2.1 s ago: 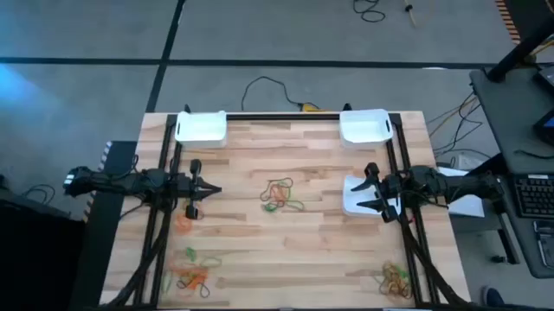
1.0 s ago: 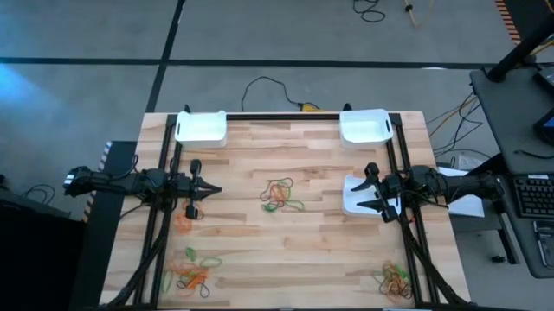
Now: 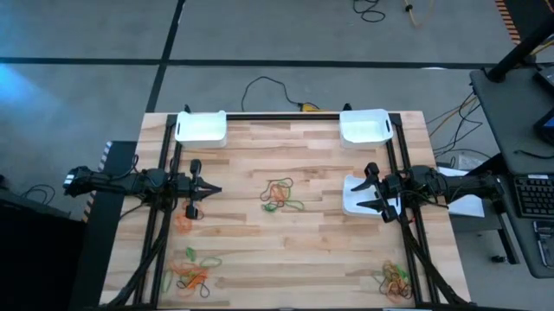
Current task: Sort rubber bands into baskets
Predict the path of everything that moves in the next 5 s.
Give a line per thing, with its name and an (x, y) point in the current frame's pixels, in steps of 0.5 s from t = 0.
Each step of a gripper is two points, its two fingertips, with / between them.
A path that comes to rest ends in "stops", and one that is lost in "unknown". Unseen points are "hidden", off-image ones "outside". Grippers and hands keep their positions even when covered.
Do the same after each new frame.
green rubber band: (294, 205) (294, 205) (294, 205) (294, 205) (294, 205) hidden hidden hidden hidden hidden (375, 201)
robot's right gripper: (354, 205)/(350, 194) (354, 205)/(350, 194) (354, 205)/(350, 193) (345, 173)/(347, 165) (305, 196)/(307, 186) (295, 207)/(298, 197) (295, 209)/(297, 201) (300, 204)/(300, 204) (342, 194)/(342, 194) (366, 201)/(366, 201) (365, 201)/(372, 201)

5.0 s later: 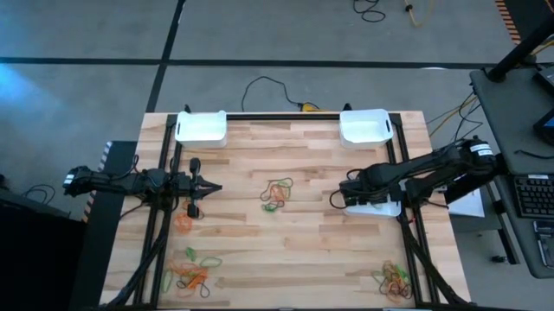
green rubber band: (375, 201) (374, 200) (374, 200) (374, 200) (374, 200) (374, 200) (374, 200) (374, 200) (367, 199) (361, 199) (359, 199)
green rubber band: (282, 185) (282, 185) hidden hidden hidden hidden hidden (357, 202) (349, 202) (341, 201) (339, 201)
white plastic basket: (371, 196) (371, 196) (371, 196) (370, 196) (370, 196) (370, 196) (370, 196) (370, 196) (363, 196) (356, 195) (355, 195)
robot's right gripper: (365, 201)/(372, 201) (329, 189)/(338, 186) (287, 182)/(293, 177) (277, 186)/(282, 181) (286, 183)/(286, 182) (321, 169)/(322, 169) (364, 188)/(364, 188) (363, 198)/(363, 198) (356, 197)/(359, 196) (339, 198)/(347, 196) (331, 184)/(338, 180)

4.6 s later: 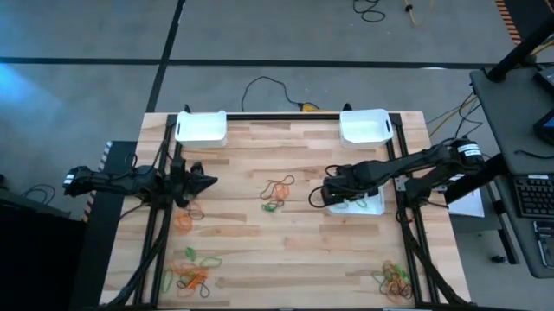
black rubber band: (276, 202) (276, 202) (276, 202) (276, 202) hidden hidden hidden hidden (291, 224) stops
robot's left gripper: (217, 179)/(217, 179) (221, 171)/(221, 171) (226, 182)/(226, 182) (236, 206)/(236, 206) (239, 211)/(239, 211) (246, 218)/(246, 218) (263, 227)/(263, 227) (264, 225)/(264, 225) (262, 222)/(262, 222) (282, 224)/(282, 224) (287, 225)/(287, 226)
robot's right gripper: (338, 197)/(346, 196) (327, 180)/(334, 176) (283, 206)/(285, 195) (277, 216)/(277, 208) (272, 213)/(272, 209) (278, 210)/(278, 210) (317, 199)/(317, 199) (292, 207)/(292, 207) (297, 220)/(297, 220) (297, 217)/(297, 217) (336, 193)/(336, 193)

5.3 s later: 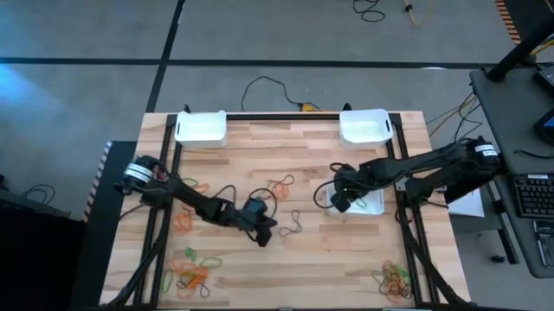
green rubber band: (188, 183) hidden (188, 183) (188, 183) (188, 183) (188, 183) hidden hidden hidden hidden (275, 172)
robot's left gripper: (276, 223)/(276, 223) (229, 202)/(229, 202) (199, 179)/(199, 179) (192, 181)/(195, 183) (193, 183)/(199, 186) (196, 183)/(202, 186) (193, 186)/(193, 187) (246, 166)/(246, 166) (287, 160)/(287, 160) (282, 166)/(284, 168) (256, 182)/(258, 186)
robot's right gripper: (344, 195)/(344, 195) (344, 196)/(350, 192) (332, 189)/(341, 182) (329, 187)/(338, 179) (331, 188)/(339, 179) (331, 188)/(339, 179) (332, 193)/(340, 183) (327, 191)/(333, 180) (318, 184)/(323, 173) (301, 182)/(307, 169) (282, 178)/(288, 164)

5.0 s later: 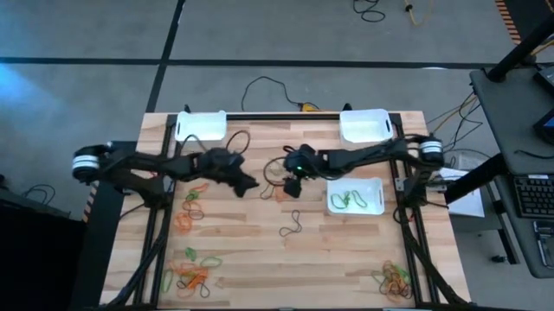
green rubber band: (275, 172) hidden hidden hidden hidden hidden hidden (359, 193) stops
robot's left gripper: (256, 182)/(258, 186) (245, 197)/(246, 202) (242, 197)/(243, 202) (244, 195)/(245, 201) (251, 192)/(252, 198) (248, 217)/(248, 223) (250, 219)/(250, 225) (253, 223)/(252, 229) (263, 237)/(263, 244) (272, 260)/(272, 267) (268, 264)/(268, 270)
robot's right gripper: (282, 178)/(288, 164) (268, 173)/(271, 164) (278, 174)/(279, 173) (301, 170)/(301, 170) (346, 198)/(346, 198) (359, 195)/(360, 194) (352, 200)/(360, 193) (365, 265)/(372, 257) (371, 280)/(377, 269) (378, 286)/(383, 275) (374, 279)/(375, 277)

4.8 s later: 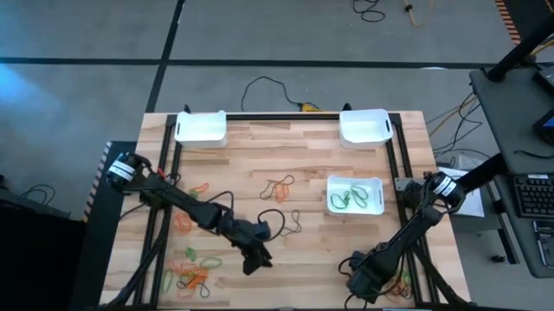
robot's left gripper: (271, 261)/(272, 267) (258, 257)/(257, 263) (243, 240)/(242, 246) (235, 239)/(235, 244) (238, 229)/(239, 234) (239, 225)/(239, 231) (229, 220)/(230, 227) (223, 223)/(225, 230) (226, 223)/(228, 231) (231, 227)/(232, 235) (232, 229)/(233, 236)
robot's right gripper: (378, 283)/(381, 277) (353, 268)/(354, 268) (322, 192)/(322, 192) (351, 189)/(351, 189) (346, 192)/(355, 188) (339, 233)/(350, 227) (347, 264)/(352, 251) (364, 268)/(365, 254) (373, 267)/(374, 249) (401, 281)/(404, 264) (404, 278)/(408, 266)

